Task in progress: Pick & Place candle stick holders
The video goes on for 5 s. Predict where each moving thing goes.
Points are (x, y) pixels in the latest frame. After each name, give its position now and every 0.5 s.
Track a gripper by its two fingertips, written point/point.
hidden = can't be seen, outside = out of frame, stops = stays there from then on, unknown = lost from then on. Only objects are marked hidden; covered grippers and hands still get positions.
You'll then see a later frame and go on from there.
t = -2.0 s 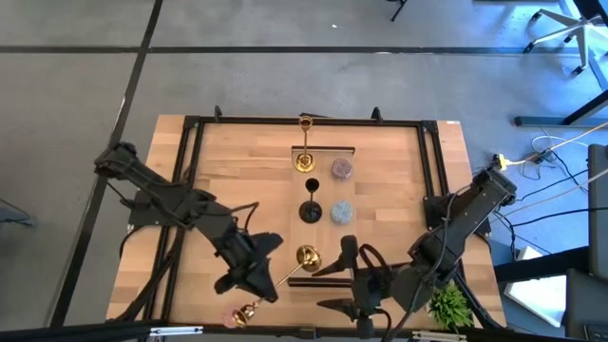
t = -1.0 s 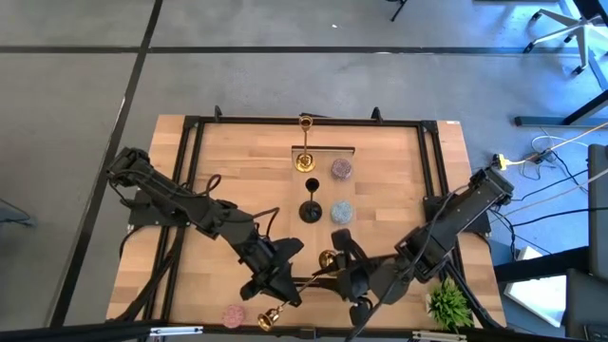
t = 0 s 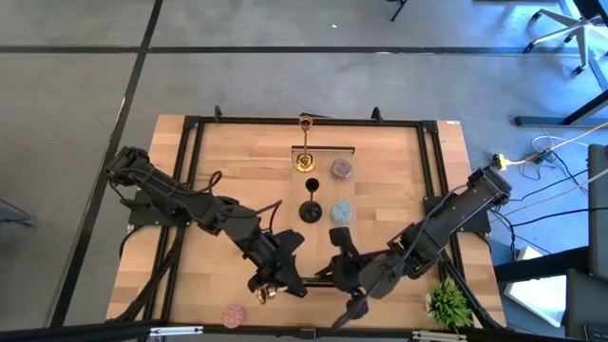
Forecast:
tall gold candlestick holder: (303, 280) (304, 276) (303, 275) (304, 276) (302, 268) (286, 229) (291, 229) (299, 233) stops
robot's left gripper: (304, 296)/(305, 294) (318, 271)/(319, 270) (318, 267)/(318, 270) (309, 238)/(310, 239) (242, 194)/(247, 197) (228, 179)/(237, 187) (227, 204)/(234, 211) (244, 211)/(248, 217) (290, 224)/(290, 233) (303, 228)/(301, 238) (305, 230)/(304, 233)
robot's right gripper: (315, 275)/(315, 274) (319, 273)/(319, 272) (324, 271)/(324, 270) (326, 276)/(326, 275) (326, 272)/(326, 271) (297, 251)/(297, 250) (287, 244)/(287, 243) (302, 253)/(303, 252) (303, 251)/(303, 250) stops

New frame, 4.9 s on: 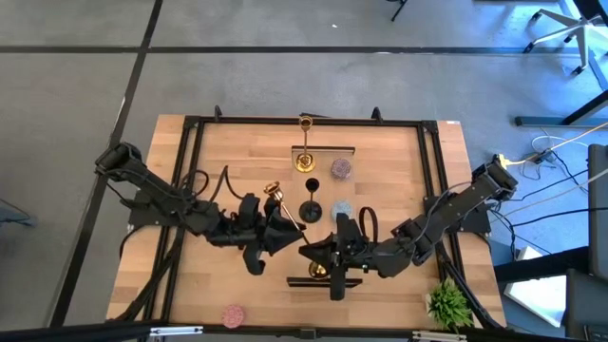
tall gold candlestick holder: (297, 230) (298, 229) (296, 236) (304, 236) (319, 236) (304, 244) (305, 246) (305, 249) (305, 251) stops
robot's left gripper: (305, 228)/(304, 234) (305, 233)/(305, 233) (301, 236)/(301, 237) (307, 234)/(307, 235) (321, 233)/(322, 233) (306, 242)/(306, 243) (305, 245)/(305, 245) (310, 244)/(310, 244) (308, 246)/(310, 249) (306, 251)/(309, 256) (306, 247)/(311, 255)
robot's right gripper: (299, 250)/(299, 249) (296, 253)/(297, 248) (302, 261)/(306, 245) (343, 267)/(346, 251) (377, 262)/(378, 245) (378, 266)/(379, 250) (378, 266)/(379, 250) (377, 262)/(377, 246) stops

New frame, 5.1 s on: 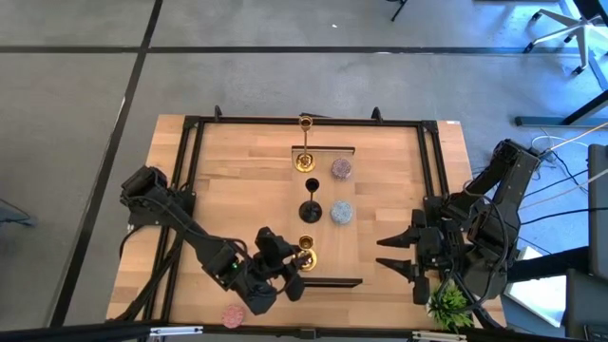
robot's left gripper: (306, 247)/(311, 255) (305, 248)/(311, 255) (300, 258)/(304, 265) (269, 260)/(273, 267) (225, 291)/(226, 301) (222, 310)/(223, 325) (227, 303)/(236, 323) (223, 300)/(241, 317) (217, 309)/(238, 324) (222, 312)/(242, 328) (231, 310)/(250, 326)
robot's right gripper: (376, 259)/(377, 243) (376, 258)/(377, 242) (374, 256)/(376, 240) (365, 240)/(369, 226) (351, 219)/(357, 206) (338, 228)/(344, 216) (343, 244)/(347, 231) stops

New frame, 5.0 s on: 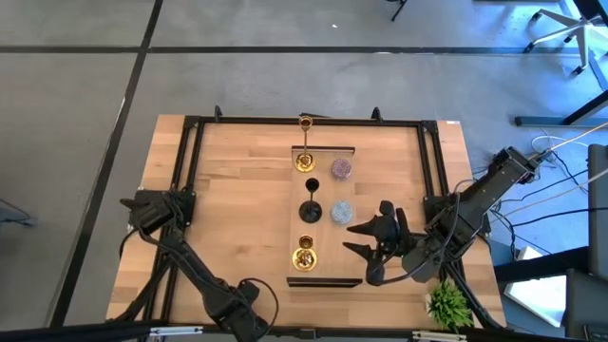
pink glass candle holder: hidden hidden hidden hidden (250, 299) (261, 298) (281, 311) (295, 310) (297, 308) stops
robot's left gripper: (231, 310)/(250, 326) (225, 314)/(244, 329) (228, 313)/(245, 327) (234, 309)/(247, 323) (237, 287)/(248, 306) (261, 283)/(268, 306) (282, 301)/(283, 327) (297, 301)/(298, 327) (303, 294)/(305, 320) (309, 293)/(311, 318) (310, 292)/(312, 317)
robot's right gripper: (343, 243)/(347, 230) (344, 245)/(348, 231) (344, 244)/(347, 230) (344, 247)/(347, 233) (345, 272)/(346, 262) (344, 307)/(344, 300) (313, 334)/(320, 323) (305, 318)/(315, 308) (304, 310)/(317, 302) (300, 305)/(314, 299) (296, 306)/(308, 299)

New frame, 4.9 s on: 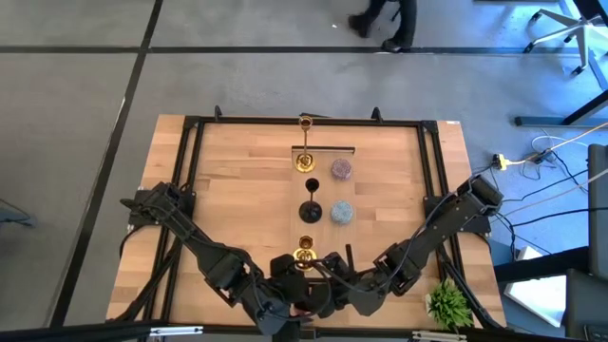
pink glass candle holder: (300, 305) (301, 305) (313, 302) (358, 285) (365, 264) (353, 260) (359, 261) (370, 264) (379, 271) (382, 257) (378, 251)
robot's left gripper: (310, 292)/(312, 317) (309, 290)/(311, 315) (289, 302)/(290, 333) (265, 300)/(269, 328) (259, 285)/(271, 309) (262, 280)/(274, 305) (252, 291)/(264, 316) (254, 271)/(269, 292) (274, 238)/(293, 251) (286, 226)/(306, 231) (275, 223)/(295, 229)
robot's right gripper: (295, 305)/(308, 298) (299, 304)/(306, 301) (301, 306)/(307, 302) (341, 290)/(347, 285) (364, 266)/(373, 264) (346, 257)/(355, 254) (360, 265)/(368, 261) (379, 245)/(383, 242) (373, 273)/(375, 268) (379, 257)/(379, 253) (374, 254)/(376, 252)

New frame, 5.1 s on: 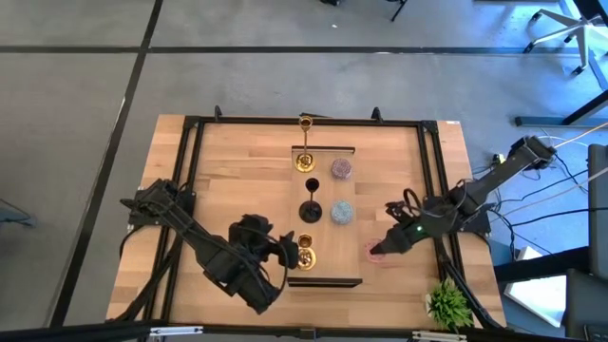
pink glass candle holder: (376, 251) (366, 247) (358, 246) (352, 251) (352, 257) stops
robot's left gripper: (273, 226)/(293, 232) (243, 235)/(258, 245) (233, 227)/(242, 235) (233, 231)/(241, 239) (232, 232)/(240, 242) (232, 232)/(240, 242) (232, 234)/(240, 244) (231, 235)/(238, 246) (234, 241)/(242, 252) stops
robot's right gripper: (371, 253)/(374, 251) (357, 248)/(361, 248) (354, 242)/(357, 243) (343, 259)/(349, 258) (347, 259)/(354, 260) (348, 258)/(355, 258) (344, 260)/(354, 260) (344, 260)/(358, 260) (345, 262)/(361, 262) (345, 255)/(362, 255) (347, 253)/(364, 252)

